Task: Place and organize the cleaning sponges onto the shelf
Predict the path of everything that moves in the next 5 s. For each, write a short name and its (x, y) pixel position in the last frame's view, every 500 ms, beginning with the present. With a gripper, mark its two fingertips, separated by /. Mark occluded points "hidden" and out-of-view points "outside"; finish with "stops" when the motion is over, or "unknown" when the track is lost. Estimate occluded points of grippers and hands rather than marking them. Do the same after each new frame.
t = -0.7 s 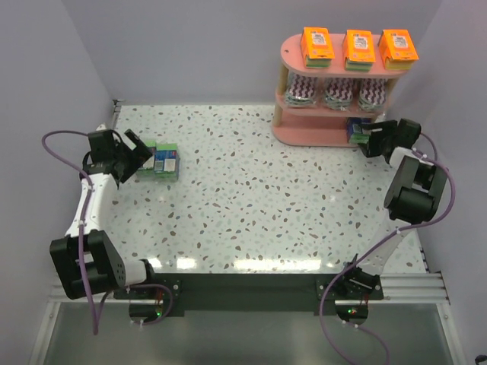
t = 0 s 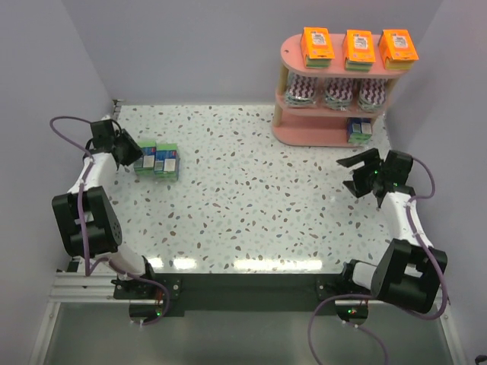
blue and green sponge pack: (146, 158) (146, 158) (166, 163) (220, 186) (250, 203) stops
blue and green sponge pack: (167, 162) (167, 162) (187, 167) (241, 181) (260, 183) (260, 183) (259, 183) (300, 164) (321, 148) (329, 137) (333, 130)
robot's left gripper: (140, 156)/(144, 152) (133, 153)/(134, 152) (158, 158)/(159, 157) (216, 189)/(217, 188) (240, 207)/(241, 206) (239, 208)/(241, 207) (236, 202)/(238, 201) (236, 183)/(238, 182) (225, 181)/(227, 180) (222, 187)/(223, 186) (221, 187)/(224, 185)
robot's right gripper: (339, 161)/(344, 181) (326, 179)/(335, 197) (321, 185)/(331, 203) (308, 192)/(320, 208) (284, 192)/(297, 209) (268, 178)/(281, 192) (272, 187)/(273, 188) (311, 169)/(311, 169) (335, 156)/(335, 156) (338, 144)/(338, 144) (341, 126)/(340, 138)

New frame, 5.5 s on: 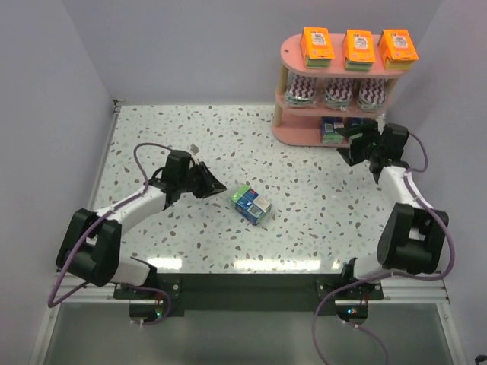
blue and green sponge pack: (251, 204) (251, 204) (251, 204) (251, 204) (273, 180) (298, 148) (303, 133) stops
robot's left gripper: (223, 189)/(225, 188) (224, 181)/(224, 181) (232, 187)/(232, 187) (237, 196)/(237, 196) (211, 175)/(211, 175) (206, 183)/(206, 183) (203, 186)/(203, 186) (202, 190)/(202, 189) (195, 193)/(211, 182) (199, 156)/(216, 151) (193, 97)/(211, 102)
robot's right gripper: (336, 130)/(338, 149) (287, 203)/(299, 216) (264, 210)/(279, 222) (260, 209)/(262, 211) (282, 186)/(283, 186) (304, 153)/(304, 153) (305, 137)/(305, 137) (304, 119)/(305, 133) (308, 121)/(309, 141) (299, 192)/(312, 209) (304, 235)/(321, 250)

